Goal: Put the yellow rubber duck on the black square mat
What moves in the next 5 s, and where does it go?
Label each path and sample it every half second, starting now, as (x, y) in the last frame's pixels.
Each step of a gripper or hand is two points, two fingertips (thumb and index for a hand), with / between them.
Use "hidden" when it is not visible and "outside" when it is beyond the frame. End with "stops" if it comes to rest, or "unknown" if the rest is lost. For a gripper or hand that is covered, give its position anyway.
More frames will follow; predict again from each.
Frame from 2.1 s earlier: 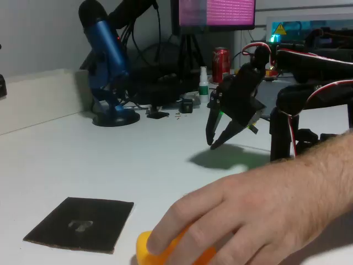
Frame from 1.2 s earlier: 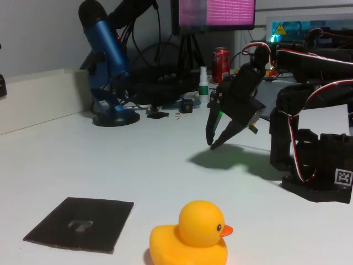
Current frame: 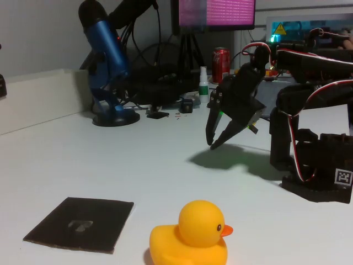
human hand on the left: (345, 43)/(343, 33) (332, 45)/(339, 38) (290, 42)/(288, 39) (274, 30)/(267, 26) (263, 19)/(252, 13) (272, 15)/(259, 2) (288, 19)/(273, 9) (297, 24)/(282, 16) (298, 27)/(287, 22) (299, 31)/(290, 28) (299, 34)/(290, 31)
human hand on the right: outside outside (331, 50)/(327, 41) (323, 53)/(319, 42) (318, 58)/(314, 48) (325, 74)/(316, 72) stops
gripper: (211, 147)/(211, 147) (210, 146)/(210, 146) (188, 111)/(188, 111) (146, 63)/(146, 63) (128, 62)/(128, 62) (114, 46)/(114, 46) (128, 60)/(128, 59) (148, 72)/(148, 72) (174, 103)/(174, 103) (178, 112)/(178, 111) (187, 128)/(186, 128)

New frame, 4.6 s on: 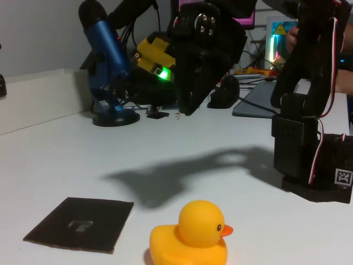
human hand on the left: (299, 32)/(290, 30) (299, 35)/(290, 32) (299, 38)/(290, 34) (298, 41)/(289, 36) (295, 45)/(285, 39) (293, 49)/(282, 43) (301, 48)/(289, 48) (316, 38)/(301, 50) (319, 38)/(303, 50) stops
human hand on the right: (327, 75)/(317, 73) (327, 75)/(317, 73) (327, 75)/(317, 73) (327, 72)/(318, 70) (331, 60)/(323, 54) (334, 50)/(328, 41) (334, 50)/(328, 40) outside outside outside outside
gripper: (180, 115)/(180, 114) (186, 128)/(186, 128) (186, 128)/(186, 128) (186, 131)/(164, 126) (186, 145)/(164, 145) (187, 155)/(165, 158) (191, 178)/(169, 189) (203, 197)/(184, 214) (206, 199)/(188, 216) (186, 189)/(164, 202) (190, 203)/(170, 220)

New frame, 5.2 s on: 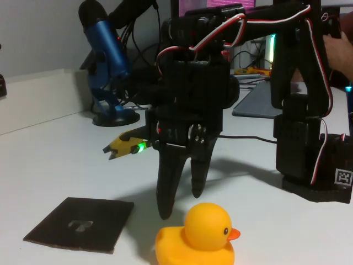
yellow rubber duck: (197, 241) (199, 241) (202, 241) (204, 241) (204, 241) (203, 240) (203, 237) (185, 224) (143, 196) (108, 174) (104, 177)
human hand on the left: (319, 38)/(302, 50) (320, 38)/(303, 52) (322, 38)/(304, 53) (324, 39)/(304, 55) (324, 39)/(305, 55) (324, 39)/(306, 54) (323, 39)/(306, 49) (314, 38)/(297, 46) (291, 38)/(277, 44) (274, 38)/(261, 42) (280, 42)/(264, 44)
human hand on the right: outside outside outside outside outside outside outside (333, 63)/(324, 57) (329, 62)/(319, 57) stops
gripper: (190, 203)/(170, 220) (197, 214)/(179, 235) (204, 217)/(187, 239) (218, 229)/(206, 255) (221, 231)/(210, 257) (221, 231)/(213, 250) (220, 230)/(214, 246) (204, 225)/(195, 238) (143, 189)/(125, 194) (126, 173)/(106, 176) (120, 177)/(102, 179)

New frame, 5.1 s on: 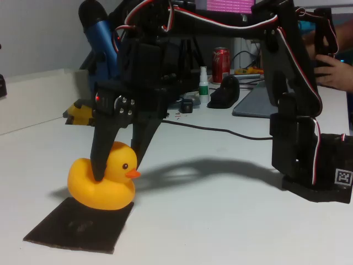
yellow rubber duck: (103, 177) (101, 184) (98, 191) (95, 198) (94, 196) (93, 194) (92, 194) (94, 201) (92, 207) stops
human hand on the left: (281, 43)/(265, 44) (283, 44)/(266, 46) (284, 45)/(267, 48) (286, 46)/(269, 50) (284, 47)/(267, 51) (282, 48)/(266, 52) (280, 49)/(265, 53) (278, 51)/(264, 54) (278, 50)/(263, 54) (278, 44)/(263, 46) (279, 33)/(265, 35)
gripper: (120, 177)/(102, 179) (127, 201)/(110, 206) (125, 205)/(108, 210) (112, 196)/(95, 200) (104, 182)/(86, 183) (108, 192)/(90, 195) (107, 191)/(90, 194) (110, 200)/(93, 204) (110, 200)/(82, 207) (104, 187)/(71, 191) (131, 141)/(100, 143)

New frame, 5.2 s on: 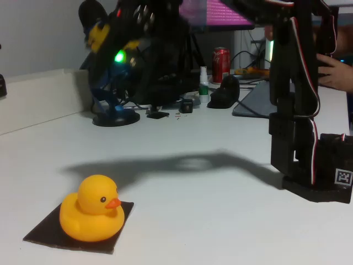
human hand on the left: (279, 29)/(266, 30) (281, 16)/(268, 11) (287, 10)/(277, 5) (286, 35)/(284, 29) (291, 61)/(284, 61) (308, 68)/(300, 68) (327, 56)/(321, 63) outside outside outside outside
human hand on the right: (327, 61)/(316, 56) (327, 62)/(316, 58) (329, 65)/(320, 62) (325, 66)/(314, 62) (330, 80)/(318, 76) (336, 69)/(325, 63) outside outside outside outside outside
gripper: (128, 99)/(97, 90) (142, 37)/(120, 19) (178, 37)/(163, 22) (198, 51)/(196, 49) (199, 112)/(198, 110) (203, 132)/(202, 131) stops

